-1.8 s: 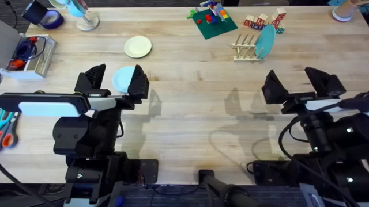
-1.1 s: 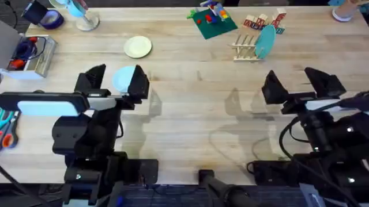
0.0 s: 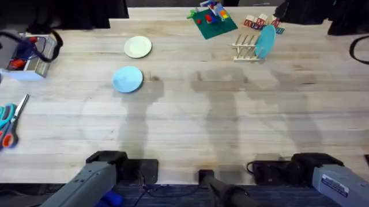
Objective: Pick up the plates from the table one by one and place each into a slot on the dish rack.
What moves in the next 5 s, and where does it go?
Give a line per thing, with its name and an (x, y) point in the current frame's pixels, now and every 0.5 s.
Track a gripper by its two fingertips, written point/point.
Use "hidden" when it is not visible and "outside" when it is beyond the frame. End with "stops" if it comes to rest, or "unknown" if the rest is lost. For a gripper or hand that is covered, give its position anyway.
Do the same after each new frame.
robot's left gripper: (73, 8)/(114, 8) (78, 18)/(117, 17) (80, 35)/(114, 35) (74, 50)/(98, 47) (86, 47)/(86, 47) (99, 33)/(99, 33) (102, 40)/(102, 40) (105, 49)/(105, 49) (104, 52)/(104, 52) (110, 61)/(110, 61) (109, 63)/(109, 63)

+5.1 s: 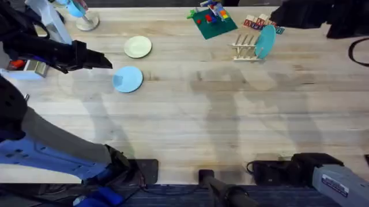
robot's left gripper: (110, 64)/(110, 64) (111, 67)/(111, 67) (104, 63)/(104, 63) (108, 67)/(108, 67) (109, 70)/(109, 70) (107, 69)/(107, 69) (113, 75)/(113, 75) (117, 77)/(117, 77) stops
robot's right gripper: (275, 16)/(304, 16) (275, 16)/(304, 16) (275, 16)/(304, 16) (275, 16)/(304, 16) (275, 16)/(304, 16) (275, 16)/(304, 17) (275, 16)/(304, 17) (275, 15)/(305, 15) (274, 8)/(299, 22) (205, 36)/(225, 54) (168, 41)/(187, 60)

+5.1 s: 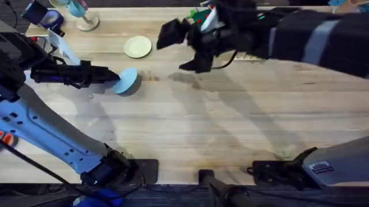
light blue plate: (125, 81) (125, 81) (125, 81) (125, 81) (125, 81) (124, 80) (125, 79) (125, 75) (132, 63) (159, 41) (200, 16)
robot's left gripper: (117, 76)/(117, 76) (117, 76)/(117, 76) (117, 76)/(117, 76) (117, 76)/(117, 76) (117, 76)/(117, 76) (117, 76)/(117, 76) (117, 76)/(117, 76) (106, 62)/(106, 62) (85, 42)/(86, 42) (68, 41)/(96, 41) (58, 44)/(89, 42)
robot's right gripper: (161, 47)/(181, 65) (141, 60)/(164, 73) (127, 68)/(151, 78) (121, 73)/(144, 82) (110, 74)/(131, 82) (117, 75)/(128, 80) (129, 79)/(129, 79) (129, 76)/(129, 76) (136, 63)/(136, 63) (160, 39)/(161, 39) (203, 6)/(203, 6)

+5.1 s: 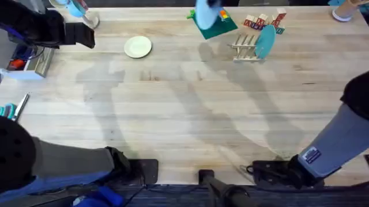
light blue plate: (208, 12) (269, 12) (286, 11) (293, 10) (281, 20) (272, 30) (265, 37) (262, 39) (260, 40) stops
robot's right gripper: (214, 3)/(214, 3) (277, 2)/(277, 2) (298, 1)/(298, 1) (302, 1)/(302, 1) (289, 13)/(289, 13) (277, 25)/(278, 25) (270, 33)/(270, 33) (265, 32)/(265, 32) (265, 33)/(265, 33) (261, 38)/(261, 38) (259, 39)/(264, 39)

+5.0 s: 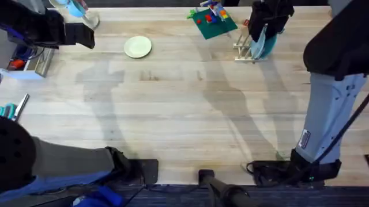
robot's left gripper: (57, 45)/(88, 43) (57, 45)/(88, 43) (57, 45)/(88, 43) (57, 45)/(88, 43) (57, 44)/(88, 42) (76, 22)/(104, 22) (103, 3)/(130, 1) (117, 3)/(118, 2) outside (116, 2)/(116, 2) (127, 22)/(127, 22)
robot's right gripper: (259, 39)/(264, 39) (262, 38)/(267, 37) (282, 12)/(291, 12) outside outside outside outside stops

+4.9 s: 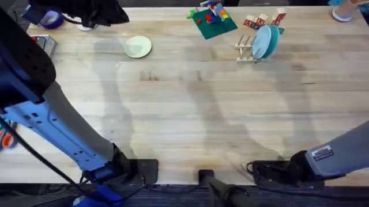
robot's left gripper: (126, 18)/(126, 18) (119, 35)/(119, 35) (122, 37)/(122, 37) (122, 37)/(122, 37) (129, 48)/(129, 48) (131, 48)/(131, 48) (133, 47)/(133, 47) (133, 47)/(133, 47) (133, 45)/(133, 45) (120, 23)/(120, 23) (113, 19)/(113, 19)

